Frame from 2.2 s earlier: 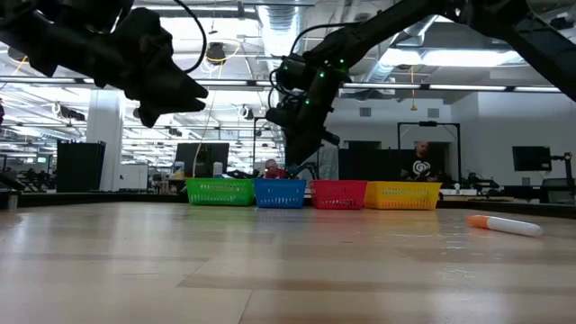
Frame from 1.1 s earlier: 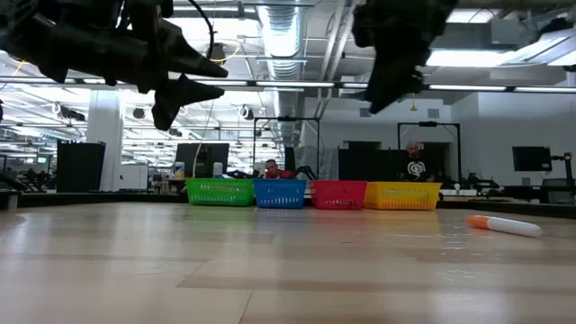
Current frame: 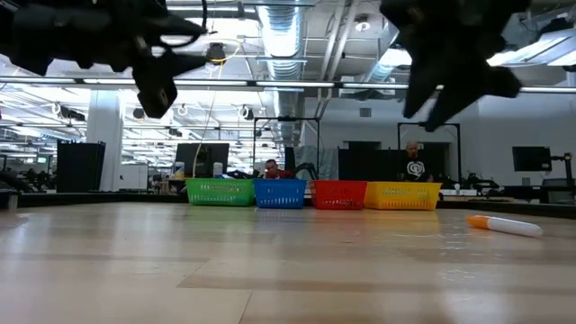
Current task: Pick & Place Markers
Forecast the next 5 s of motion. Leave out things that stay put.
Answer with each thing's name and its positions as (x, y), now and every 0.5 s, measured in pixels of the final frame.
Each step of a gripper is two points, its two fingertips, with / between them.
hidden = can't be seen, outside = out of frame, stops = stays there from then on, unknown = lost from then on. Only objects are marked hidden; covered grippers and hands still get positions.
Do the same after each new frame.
white marker with orange cap: (504, 226) (504, 226) (498, 226) (461, 210) (378, 170) (302, 119) (287, 135) (282, 152) hidden hidden hidden
robot's left gripper: (212, 61)/(206, 37) (203, 42)/(193, 13) (199, 38)/(189, 9) (191, 30)/outside (191, 29)/outside (194, 30)/outside (207, 46)/(200, 19) (215, 62)/(212, 39) (212, 59)/(208, 35) stops
robot's right gripper: (403, 117)/(421, 130) (456, 201)/(481, 202) (484, 247)/(505, 243) (481, 234)/(486, 233) (372, 178)/(375, 178) (295, 121)/(297, 122) (281, 127)/(283, 128) (273, 155)/(276, 157) (277, 158)/(286, 162) (273, 156)/(285, 161) (270, 145)/(280, 150)

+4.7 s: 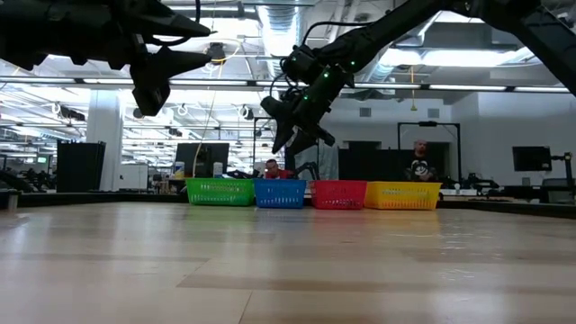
robot's left gripper: (212, 58)/(208, 34) (212, 58)/(208, 34) (212, 58)/(208, 34) outside outside (135, 12)/outside (135, 13)/outside (138, 21)/(129, 1) (146, 42)/(138, 24) (149, 52)/(142, 35) (148, 48)/(140, 30)
robot's right gripper: (273, 154)/(283, 158) (269, 141)/(279, 146) (269, 140)/(277, 145) (266, 71)/(274, 77) outside/(324, 4) (375, 1)/(377, 15) (405, 84)/(411, 92) (422, 102)/(424, 110) (425, 95)/(427, 104) stops

